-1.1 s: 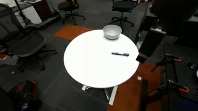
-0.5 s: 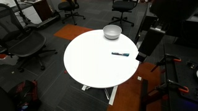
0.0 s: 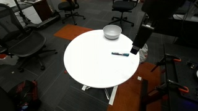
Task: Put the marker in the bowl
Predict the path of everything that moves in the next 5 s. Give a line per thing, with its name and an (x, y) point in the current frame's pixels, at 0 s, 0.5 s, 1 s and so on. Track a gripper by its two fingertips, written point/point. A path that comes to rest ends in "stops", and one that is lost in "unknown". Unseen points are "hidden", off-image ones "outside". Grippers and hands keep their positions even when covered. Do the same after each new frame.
gripper: (140, 40)/(133, 52) (129, 38)/(124, 49) (124, 36)/(120, 47) (124, 36)/(120, 46) (121, 37)/(119, 47) (121, 40)/(120, 49) (121, 43)/(120, 52) (121, 45)/(120, 54) (120, 47)/(119, 56) (119, 49)/(118, 57) (118, 52)/(117, 56)

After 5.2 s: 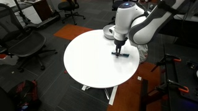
teal marker: (120, 54) (118, 43) (116, 32) (115, 23) (115, 21) (114, 23) (114, 28) (113, 31) stops
gripper: (117, 53)/(117, 55) (113, 47)/(113, 49) (111, 31)/(110, 32) (112, 18)/(110, 20) (112, 16)/(111, 17) (112, 19)/(110, 20) (112, 24)/(111, 25) (113, 24)/(109, 27) (115, 17)/(107, 22) (119, 10)/(110, 14) (126, 9)/(118, 14)

